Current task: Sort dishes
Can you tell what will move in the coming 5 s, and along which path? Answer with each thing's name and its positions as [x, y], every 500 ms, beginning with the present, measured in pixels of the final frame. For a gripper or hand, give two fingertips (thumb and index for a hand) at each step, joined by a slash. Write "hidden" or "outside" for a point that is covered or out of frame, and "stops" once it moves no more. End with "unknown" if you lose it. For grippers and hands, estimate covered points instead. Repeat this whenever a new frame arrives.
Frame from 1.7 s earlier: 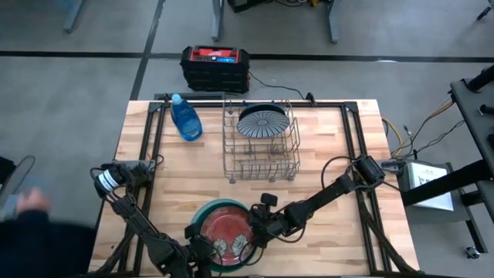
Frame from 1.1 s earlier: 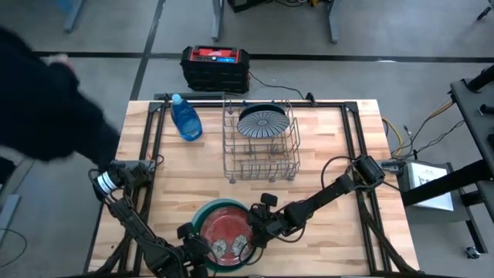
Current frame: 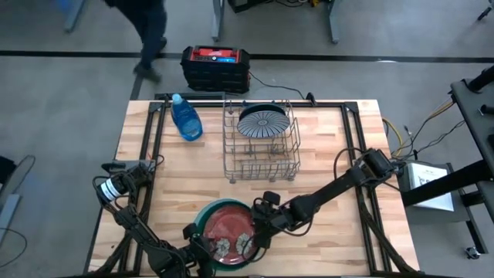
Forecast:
red floral plate: [231, 234] [232, 233] [233, 232] [234, 231] [234, 231] [235, 230] [235, 230] [239, 218] [250, 187] [261, 155] [266, 134]
robot's left gripper: [213, 239]/[216, 246] [214, 238]/[217, 245] [214, 237]/[217, 244] [218, 237]/[221, 243] [219, 236]/[222, 243] [220, 235]/[224, 242] [222, 235]/[225, 242] [225, 241]/[227, 249] [220, 248]/[223, 257] [211, 238]/[214, 246] [208, 226]/[211, 233]
robot's right gripper: [251, 225]/[253, 215] [251, 226]/[253, 216] [257, 222]/[260, 212] [253, 224]/[259, 211] [249, 229]/[254, 217] [246, 223]/[249, 216] [246, 217]/[246, 216] [247, 212]/[247, 212] [251, 204]/[251, 204] [278, 158]/[278, 157] [283, 125]/[283, 125]

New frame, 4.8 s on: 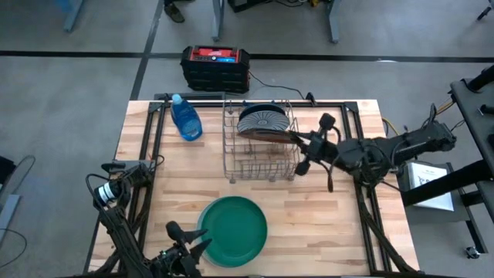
red floral plate: [267, 137] [265, 131] [262, 125] [262, 126] [262, 126] [262, 128] [263, 129] [263, 130] [262, 131] stops
robot's left gripper: [208, 230]/[211, 237] [209, 212]/[213, 219] [206, 183]/[210, 190] [208, 167]/[212, 172] [209, 163]/[214, 168] stops
robot's right gripper: [289, 131]/[289, 131] [277, 118]/[277, 117] [278, 117]/[278, 117] [278, 117]/[278, 117] [278, 118]/[278, 118] [278, 119]/[278, 119] [278, 120]/[278, 120] [278, 120]/[278, 120] [274, 121]/[274, 121] [272, 123]/[272, 123] [271, 124]/[271, 124]

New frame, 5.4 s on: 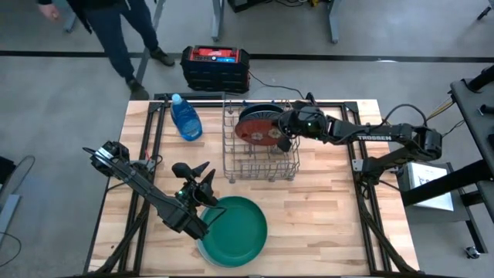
hand on the left: [58, 15]/[54, 20] [68, 14]/[64, 19] [77, 13]/[73, 19] [92, 5]/[89, 11] [76, 15]/[74, 20] outside [20, 80]/[15, 85] [36, 69]/[35, 76] outside outside outside
hand on the right: outside outside outside outside [135, 5]/[139, 10] [106, 34]/[111, 41] [100, 37]/[105, 42] [113, 40]/[118, 45] [47, 115]/[56, 121] [2, 260]/[1, 265] outside
robot's right gripper: [272, 122]/[273, 120] [274, 124]/[275, 123] [274, 125]/[275, 122] [276, 127]/[279, 121] [278, 129]/[282, 120] [279, 131]/[283, 120] [281, 134]/[285, 122] [284, 136]/[289, 125] [285, 137]/[290, 124] [279, 131]/[281, 117] [274, 127]/[277, 114]

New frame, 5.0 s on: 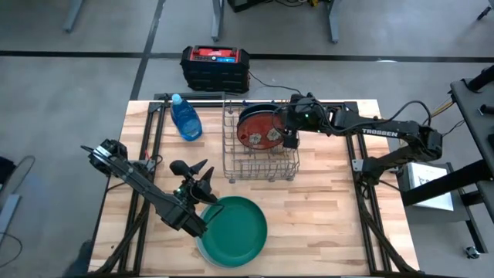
robot's left gripper: [208, 160]/[212, 165] [207, 159]/[212, 165] [207, 159]/[212, 165] [207, 159]/[212, 165] [208, 158]/[213, 163] [211, 143]/[216, 148] [228, 143]/[230, 150] [232, 140]/[234, 148] [236, 133]/[237, 141] [236, 128]/[239, 134] [236, 127]/[239, 134]
robot's right gripper: [274, 127]/[277, 114] [272, 128]/[275, 115] [273, 126]/[276, 113] [273, 129]/[276, 116] [276, 132]/[278, 119] [286, 133]/[289, 121] [289, 138]/[294, 128] [288, 139]/[292, 129] [290, 134]/[295, 125] [287, 132]/[293, 122] [287, 131]/[292, 122]

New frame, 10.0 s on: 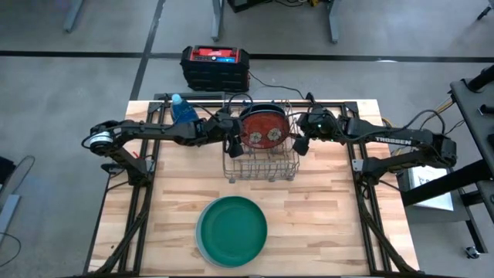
red floral plate: [264, 130] [265, 130] [264, 130] [263, 130] [263, 130] [262, 130] [264, 131] [264, 135] [263, 138] stops
robot's left gripper: [244, 126]/[246, 133] [247, 130]/[249, 136] [247, 132]/[249, 138] [247, 131]/[249, 138] [249, 131]/[251, 137] [251, 130]/[254, 136] [252, 129]/[254, 136] [251, 139]/[252, 146] [254, 134]/[255, 141] [246, 131]/[247, 138] [245, 135]/[247, 142]
robot's right gripper: [290, 133]/[295, 123] [288, 133]/[294, 123] [286, 132]/[291, 121] [283, 132]/[287, 122] [282, 129]/[285, 122] [283, 124]/[283, 123] [285, 124]/[285, 124] [284, 128]/[284, 128] [283, 131]/[283, 131] stops

